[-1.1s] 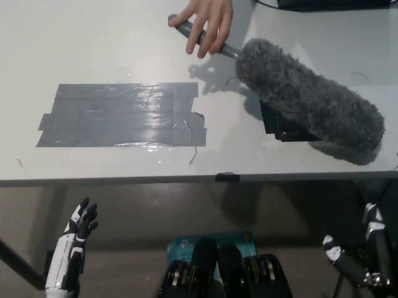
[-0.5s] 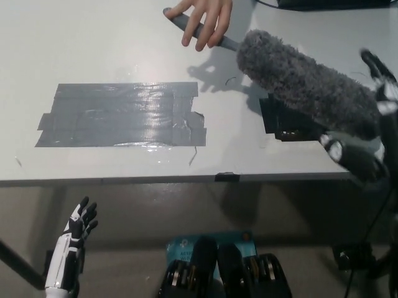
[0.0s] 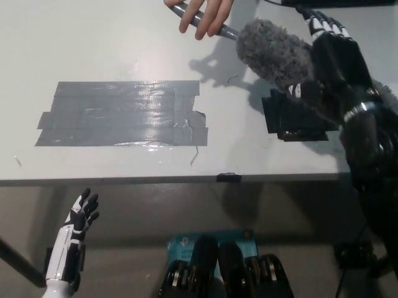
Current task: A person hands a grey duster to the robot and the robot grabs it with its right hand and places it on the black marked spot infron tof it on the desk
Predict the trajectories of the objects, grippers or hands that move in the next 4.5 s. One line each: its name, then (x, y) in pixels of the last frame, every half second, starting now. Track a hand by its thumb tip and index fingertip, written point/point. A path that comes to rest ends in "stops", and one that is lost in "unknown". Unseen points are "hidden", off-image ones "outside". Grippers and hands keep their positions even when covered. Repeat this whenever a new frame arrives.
grey fluffy duster: (302, 68) (303, 69) (322, 51) (339, 28) (331, 45) (298, 89) (298, 108) (298, 114) stops
left robot hand: (81, 212)/(88, 189) (86, 210)/(93, 188) (89, 211)/(96, 189) (92, 212)/(98, 189) (94, 213)/(98, 188) (92, 208)/(99, 183) (93, 208)/(101, 182) (93, 208)/(101, 182) (94, 211)/(102, 185) (95, 235)/(100, 212)
right robot hand: (287, 91)/(297, 8) (285, 97)/(290, 31) (309, 76)/(319, 27) (329, 54)/(337, 5) (321, 71)/(324, 20) (289, 109)/(291, 64) (284, 106)/(279, 61) (296, 71)/(297, 21) (315, 107)/(328, 32) (307, 232)/(323, 172)

